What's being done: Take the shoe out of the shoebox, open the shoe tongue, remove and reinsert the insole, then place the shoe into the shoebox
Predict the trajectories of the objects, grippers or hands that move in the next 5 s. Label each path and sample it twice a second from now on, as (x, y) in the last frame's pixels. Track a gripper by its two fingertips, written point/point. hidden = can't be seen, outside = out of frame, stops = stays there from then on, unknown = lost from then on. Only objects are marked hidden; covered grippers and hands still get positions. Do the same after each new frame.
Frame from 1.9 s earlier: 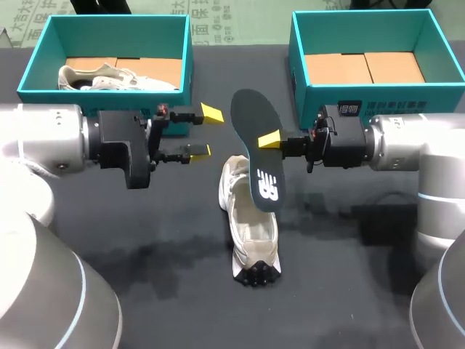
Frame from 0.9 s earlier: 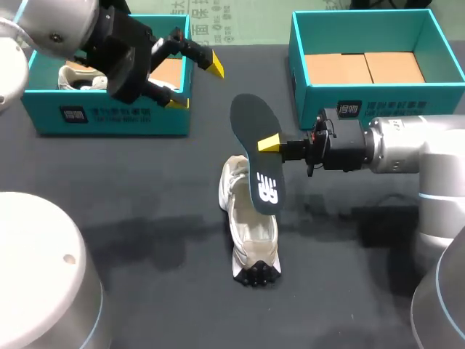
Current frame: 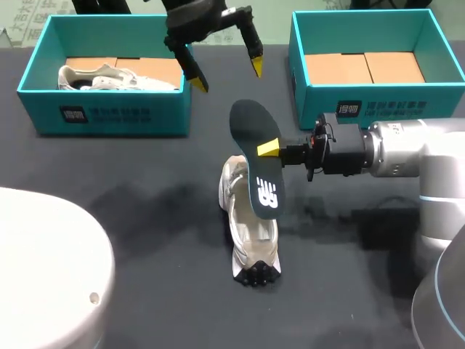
robot's left gripper: (256, 72)/(210, 87) (265, 81)/(214, 80) (274, 85)/(224, 81) (255, 77)/(205, 84) (243, 84)/(195, 98) (233, 100)/(188, 118) (225, 105)/(187, 133) (214, 118)/(183, 150) (209, 119)/(184, 154) (209, 116)/(191, 151) (220, 120)/(206, 153)

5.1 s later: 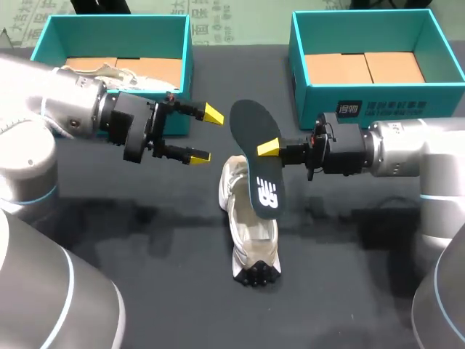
black insole with white logo: (259, 157) (255, 160) (250, 163) (246, 166) (239, 167) (233, 168) (212, 179) (194, 192) (196, 204) (212, 226) (215, 235)
robot's left gripper: (223, 122)/(211, 155) (237, 126)/(230, 158) (244, 136)/(241, 152) (251, 140)/(249, 149) (250, 143)/(250, 145) (240, 145)/(240, 147) (221, 156)/(220, 158) (208, 171)/(207, 173) (213, 183)/(212, 185) (235, 208)/(234, 210) (234, 217)/(234, 220)
robot's right gripper: (258, 150)/(258, 153) (252, 153)/(252, 156) (249, 156)/(248, 159) (244, 157)/(244, 160) (243, 157)/(243, 160) (251, 148)/(253, 170) (267, 142)/(274, 168) (269, 159)/(284, 175) (273, 172)/(290, 182) (300, 187)/(310, 185) (303, 202)/(314, 189)

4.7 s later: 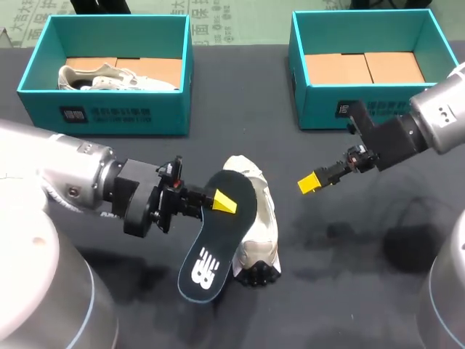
black insole with white logo: (218, 234) (213, 236) (217, 236) (221, 235) (225, 235) (229, 235) (231, 236) (234, 241) (236, 243) (244, 241) (248, 237)
robot's left gripper: (235, 210)/(235, 213) (233, 220)/(233, 223) (237, 224)/(237, 227) (245, 225)/(245, 227) (250, 228)/(249, 231) (249, 230)/(249, 233) (251, 234)/(251, 236) (249, 235)/(249, 238) (252, 240)/(252, 243) (259, 235)/(259, 238) (259, 232)/(259, 235)
robot's right gripper: (301, 188)/(311, 186) (297, 209)/(310, 193) (296, 219)/(308, 196) (292, 232)/(303, 201) (290, 241)/(300, 206) (286, 247)/(295, 211) (286, 253)/(291, 216) (285, 248)/(287, 212) (288, 245)/(289, 210) stops

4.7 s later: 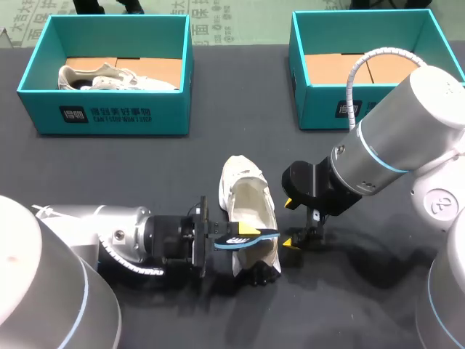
black insole with white logo: (247, 239) (249, 236) (251, 232) (253, 227) (254, 222) (254, 221) (254, 224) (254, 224) (253, 220) (252, 217) (253, 214)
robot's left gripper: (261, 235)/(261, 237) (259, 231)/(259, 234) (262, 228)/(262, 231) (261, 225)/(261, 228) (259, 222)/(259, 224) (260, 219)/(261, 222) (261, 209)/(262, 226) (262, 211)/(262, 228) (260, 221)/(260, 228) (257, 225)/(257, 227) (256, 221)/(256, 223)

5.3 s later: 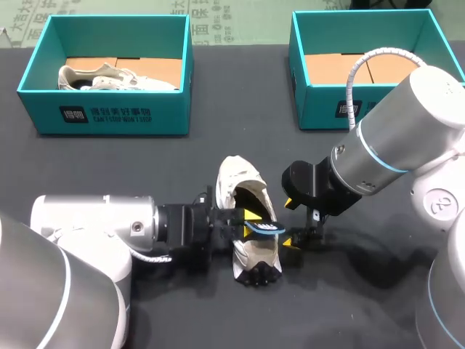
robot's left gripper: (260, 220)/(260, 223) (264, 215)/(264, 229) (264, 227)/(264, 230) (259, 228)/(259, 230) (259, 223)/(259, 226) (266, 215)/(265, 230) (264, 228)/(263, 230) (260, 228)/(260, 230) (263, 215)/(261, 232) (255, 227)/(255, 229) (260, 218)/(258, 232)

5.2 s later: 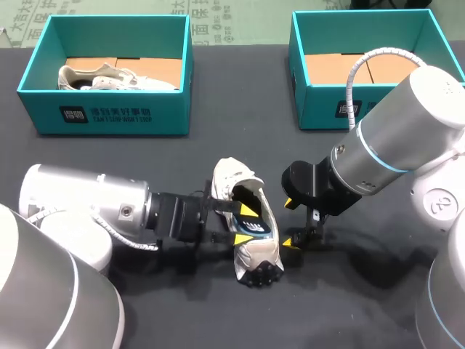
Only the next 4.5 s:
robot's left gripper: (257, 217)/(254, 233) (246, 215)/(240, 234) (233, 209)/(220, 231) (206, 200)/(196, 208) (174, 203)/(174, 203) (197, 214)/(197, 214) (224, 219)/(224, 219) (233, 225)/(233, 225) (243, 234)/(243, 234) (249, 241)/(249, 241)
robot's right gripper: (287, 245)/(289, 210) (290, 243)/(292, 207) (321, 236)/(322, 201) (328, 236)/(328, 200) (329, 236)/(329, 200) (354, 236)/(355, 201) (362, 241)/(363, 204) stops

